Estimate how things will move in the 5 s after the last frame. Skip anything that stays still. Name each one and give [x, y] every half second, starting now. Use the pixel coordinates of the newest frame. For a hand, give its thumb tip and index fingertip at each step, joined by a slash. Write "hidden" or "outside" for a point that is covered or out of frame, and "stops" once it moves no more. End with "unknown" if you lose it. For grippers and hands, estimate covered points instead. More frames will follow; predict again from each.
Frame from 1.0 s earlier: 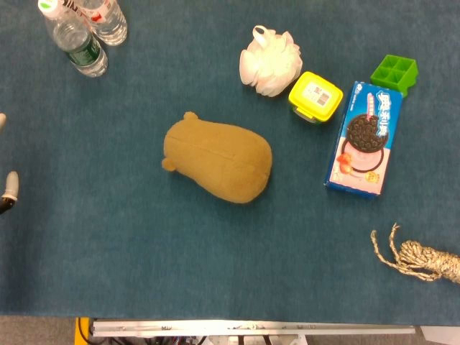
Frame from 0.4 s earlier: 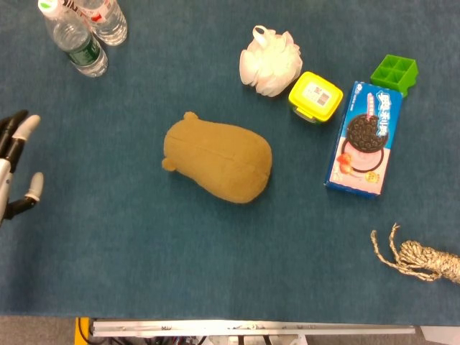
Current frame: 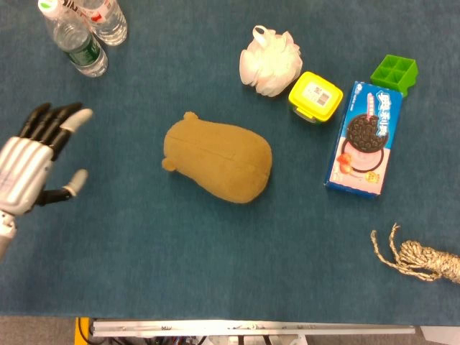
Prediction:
five-fingered robot hand: [85, 171]/[91, 111] [158, 198]/[175, 133] [198, 218]/[227, 155] [217, 223]/[251, 165] [232, 234]/[272, 179] [245, 232]/[286, 179] [236, 232]/[275, 181] [234, 230]/[273, 175] [255, 234]/[294, 181] [239, 227]/[277, 173] [241, 228]/[278, 173]

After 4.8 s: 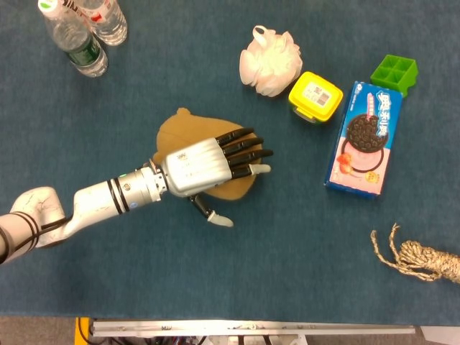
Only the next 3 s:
brown plush toy: [209, 154] [218, 158] [214, 157] [211, 155] [215, 158] stops
five-fingered robot hand: [233, 224]/[270, 169] [253, 234]/[292, 178] [245, 230]/[280, 177] [236, 226]/[269, 172] [214, 198]/[239, 136] [149, 165]/[154, 99] [73, 168]/[63, 102]

